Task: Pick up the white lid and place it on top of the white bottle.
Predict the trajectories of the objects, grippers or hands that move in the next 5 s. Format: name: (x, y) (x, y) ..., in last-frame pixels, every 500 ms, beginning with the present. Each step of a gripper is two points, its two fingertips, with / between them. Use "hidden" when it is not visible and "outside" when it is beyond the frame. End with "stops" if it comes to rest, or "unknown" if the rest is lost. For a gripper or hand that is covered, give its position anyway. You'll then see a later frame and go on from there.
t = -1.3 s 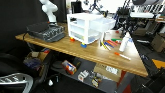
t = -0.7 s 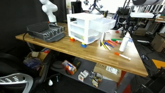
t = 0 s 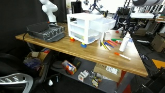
gripper: (130, 35)/(126, 35) (134, 36)/(124, 35) (134, 35)/(124, 34) (130, 34)/(123, 33) (127, 34)/(126, 34) (128, 34)/(128, 34) (127, 32)/(127, 32) (126, 31)/(126, 31) (126, 32)/(126, 32) (128, 31)/(128, 31) (128, 33)/(128, 33)

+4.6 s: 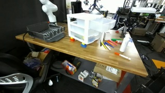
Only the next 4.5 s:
gripper: (128, 31)/(128, 31) (128, 33)/(128, 33) (128, 33)/(128, 33) (128, 34)/(128, 34) (129, 34)/(129, 34) (129, 34)/(129, 34) (129, 34)/(129, 34) (130, 35)/(128, 34) (134, 34)/(126, 33) (137, 31)/(126, 29)

